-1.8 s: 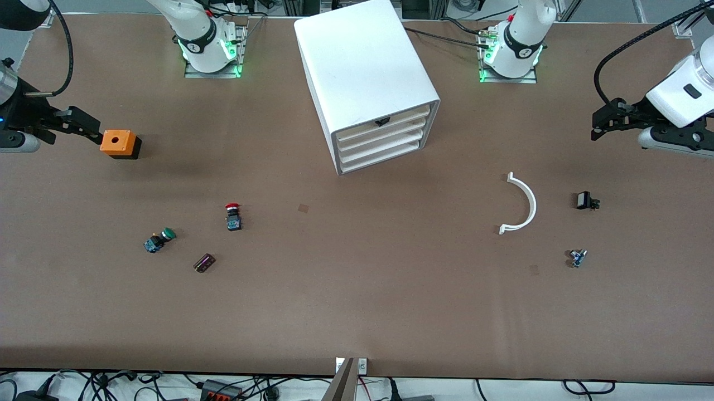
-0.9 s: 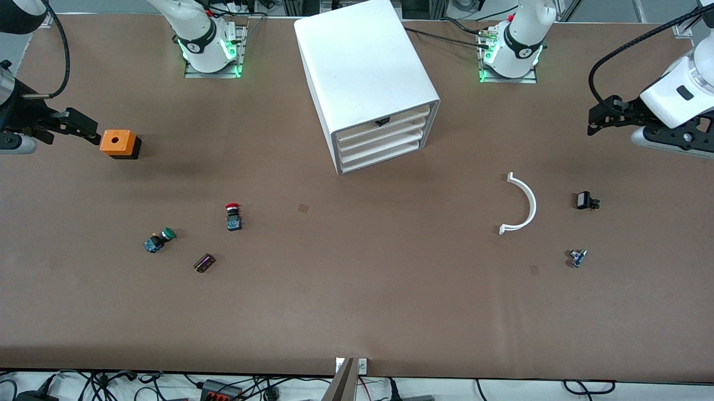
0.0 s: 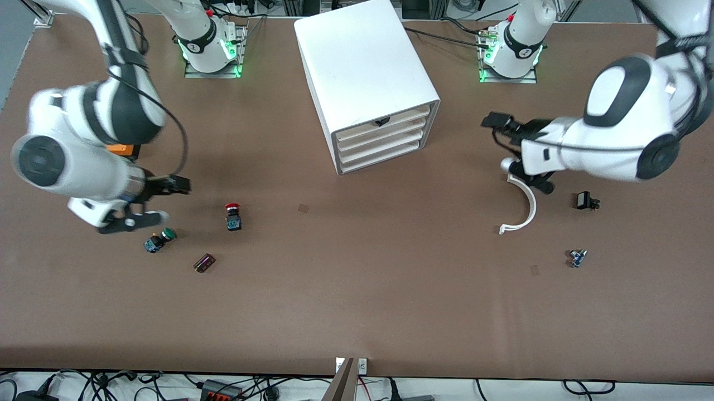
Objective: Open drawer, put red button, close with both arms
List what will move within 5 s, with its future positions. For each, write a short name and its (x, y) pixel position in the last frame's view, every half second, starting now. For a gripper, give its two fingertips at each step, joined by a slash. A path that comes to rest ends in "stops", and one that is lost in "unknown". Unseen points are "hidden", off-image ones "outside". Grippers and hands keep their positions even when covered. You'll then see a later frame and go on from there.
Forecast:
white drawer: (374, 111) (374, 111) (374, 111) (374, 111) (374, 114) (377, 121) (382, 136) (387, 150) (390, 159) stops
robot's left gripper: (483, 122)/(509, 139) (426, 141)/(438, 159) (409, 133)/(412, 148) (405, 123)/(406, 132) (402, 124)/(402, 127) (404, 142)/(404, 144) (413, 167)/(413, 170) (450, 182)/(454, 196) (498, 177)/(522, 191) (546, 184)/(577, 196) (544, 184)/(576, 195)
robot's right gripper: (147, 197)/(183, 191) (192, 220)/(223, 212) (210, 229)/(239, 222) (219, 225)/(247, 218) (221, 221)/(245, 215) (227, 221)/(239, 218) (216, 242)/(230, 238) (252, 229)/(267, 222) (322, 198)/(336, 191) (369, 183)/(383, 177) (379, 179)/(392, 173)

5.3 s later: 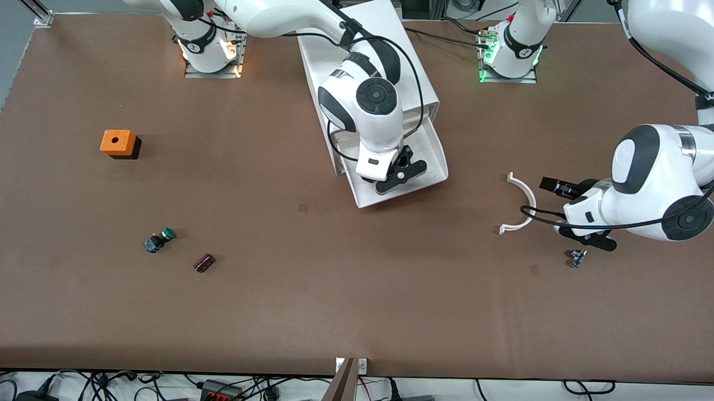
red push button: hidden (389, 176) (389, 176) (389, 176) (389, 176) (389, 175) (388, 171) (386, 168) (378, 150) hidden hidden
white drawer: (390, 159) (390, 159) (390, 159) (390, 159) (390, 159) (390, 159) (389, 155) (387, 152) (380, 132) (374, 116) (374, 112)
robot's left gripper: (544, 184)/(576, 195) (543, 184)/(576, 195) (538, 185)/(571, 194) (487, 184)/(523, 188) (431, 195)/(465, 190) (403, 205)/(435, 198) (397, 205)/(428, 198) (391, 194)/(420, 186) (384, 172)/(414, 165) (376, 152)/(406, 146) (373, 147)/(403, 142)
robot's right gripper: (380, 181)/(393, 175) (377, 178)/(405, 165) (343, 190)/(378, 182) (253, 221)/(292, 222) (195, 230)/(236, 233) (112, 233)/(154, 235) (27, 196)/(71, 200) (42, 174)/(86, 177) (53, 152)/(97, 154) stops

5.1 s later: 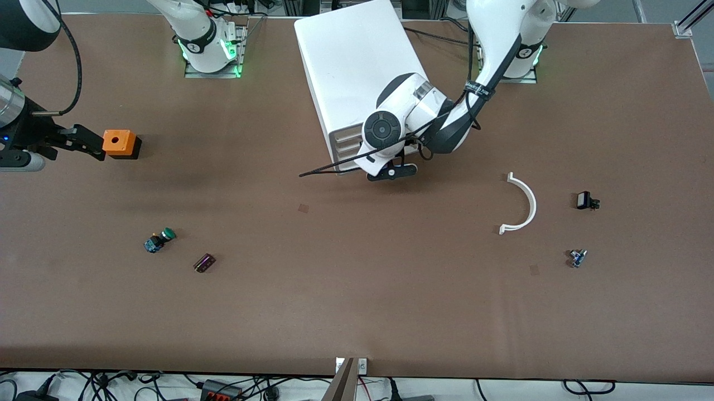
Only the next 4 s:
robot's left gripper: (373, 147)/(403, 142) (380, 156)/(410, 149) (437, 179)/(474, 172) (519, 168)/(561, 173) (576, 147)/(621, 155) (583, 151)/(626, 157) (592, 144)/(636, 150) stops
robot's right gripper: (57, 156)/(101, 157) (65, 160)/(109, 160) (53, 162)/(96, 164) (41, 158)/(85, 161) (43, 151)/(87, 154) (49, 145)/(92, 147) (50, 143)/(93, 145) (58, 136)/(100, 137) (57, 136)/(99, 138)

